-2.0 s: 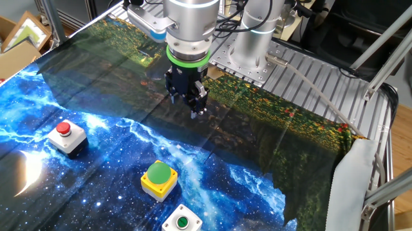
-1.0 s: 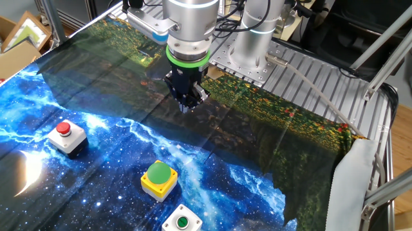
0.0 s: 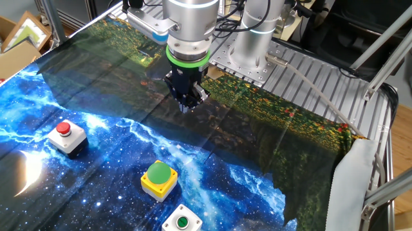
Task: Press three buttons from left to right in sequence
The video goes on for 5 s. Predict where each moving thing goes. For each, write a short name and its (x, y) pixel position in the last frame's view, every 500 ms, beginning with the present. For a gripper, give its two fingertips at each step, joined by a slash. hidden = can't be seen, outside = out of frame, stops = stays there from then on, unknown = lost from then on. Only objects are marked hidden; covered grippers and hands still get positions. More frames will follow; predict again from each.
black two-finger gripper: (182, 111)/(184, 112) (171, 109)/(174, 110) (147, 105)/(149, 106) (123, 103)/(126, 104) (101, 102)/(103, 103) (79, 101)/(80, 103) stops

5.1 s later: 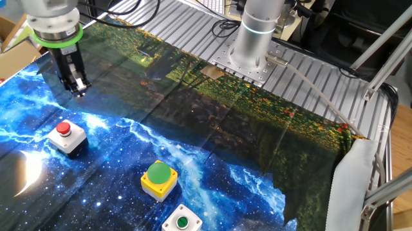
black two-finger gripper: (80, 101)/(82, 103) (80, 101)/(82, 103) (80, 101)/(82, 103) (80, 101)/(81, 103) (76, 103)/(78, 105) (58, 112)/(59, 114) (40, 117)/(41, 119) (45, 117)/(47, 119) (47, 123)/(48, 124) (54, 125)/(55, 127) (61, 126)/(62, 128)

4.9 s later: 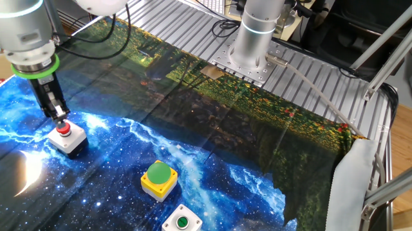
black two-finger gripper: (61, 126)/(62, 128) (61, 128)/(62, 130) (63, 128)/(64, 130) (59, 123)/(60, 125) (57, 117)/(58, 119) (64, 109)/(65, 111) (65, 109)/(66, 111) (65, 109)/(66, 111) (72, 107)/(73, 108) (80, 111)/(81, 113) (84, 121)/(86, 122)

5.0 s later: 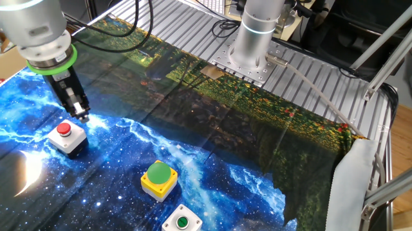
black two-finger gripper: (84, 121)/(86, 122) (77, 125)/(79, 126) (72, 128)/(74, 130) (72, 128)/(74, 130) (71, 128)/(74, 130) (70, 128)/(73, 130) (70, 128)/(73, 130) (84, 136)/(87, 138) (107, 150)/(110, 151) (129, 160)/(132, 161) (150, 164)/(152, 165)

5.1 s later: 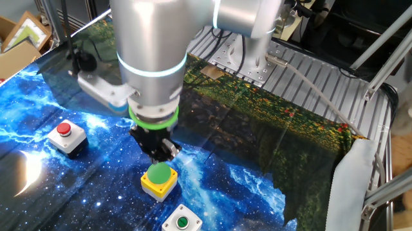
black two-finger gripper: (154, 165)/(156, 166) (154, 165)/(156, 166) (154, 167)/(157, 168) (157, 173)/(160, 175) (157, 171)/(160, 173) (158, 164)/(161, 166) (158, 164)/(161, 166) (160, 165)/(162, 167) (167, 171)/(169, 173) (172, 195)/(174, 197) (180, 218)/(181, 220)

